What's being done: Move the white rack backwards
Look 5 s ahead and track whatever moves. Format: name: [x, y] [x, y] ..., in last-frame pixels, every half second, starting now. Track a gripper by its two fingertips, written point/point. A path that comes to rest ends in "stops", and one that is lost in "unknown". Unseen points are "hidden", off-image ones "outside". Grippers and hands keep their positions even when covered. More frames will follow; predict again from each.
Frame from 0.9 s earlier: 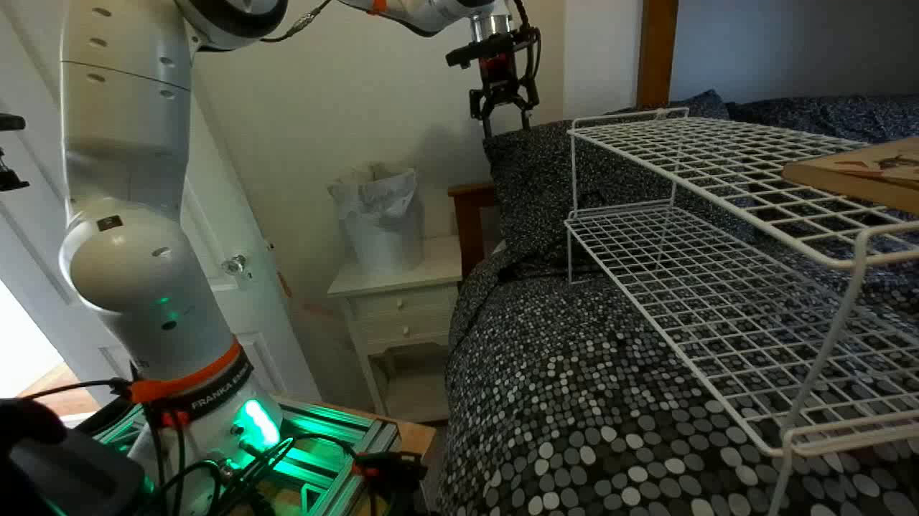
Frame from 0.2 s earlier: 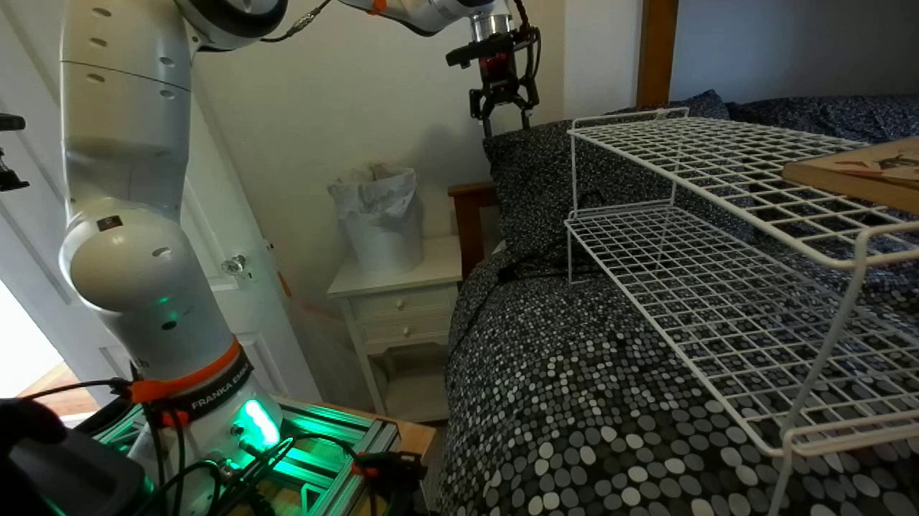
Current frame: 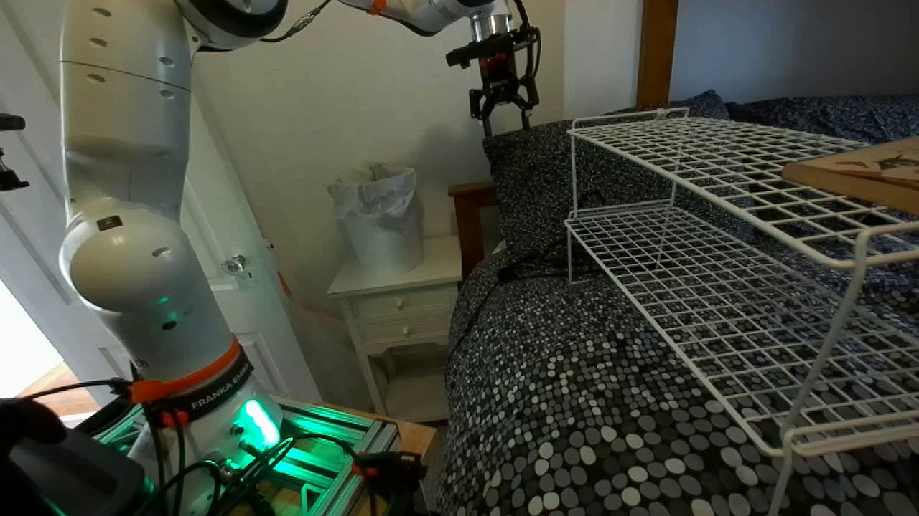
gripper: [527, 130]/[491, 137] [527, 129]/[492, 137] [538, 83]/[500, 92] [554, 50]/[517, 52] [558, 57]/[525, 57] [563, 59]/[544, 56] [568, 77]/[557, 72] [575, 86]/[567, 81] [586, 89]/[578, 84] [593, 98]/[584, 92] [601, 106]/[593, 99]

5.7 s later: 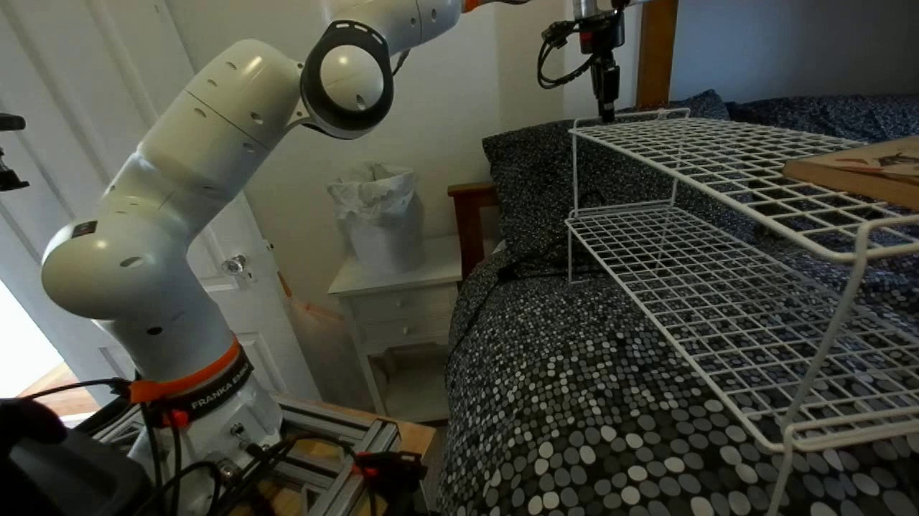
white wire rack: [745, 267] [748, 267] [760, 266] [781, 263] [795, 265] [806, 264] [806, 264] [806, 264] [800, 266] [795, 275] [798, 280]
paperback book: [869, 171] [872, 170] [877, 175] [885, 188] [889, 205] [889, 226] [885, 230] [881, 232] [877, 221] [876, 211] [886, 201]
gripper: [610, 122]/[606, 119] [615, 121]/[614, 120] [629, 110]/[628, 109] [663, 86]/[662, 85] [685, 80]/[684, 79] [710, 76]/[710, 75] [717, 74]/[718, 73] [711, 82]/[712, 80] [702, 88]/[702, 86] [687, 112]/[688, 110] [699, 102]/[701, 94]

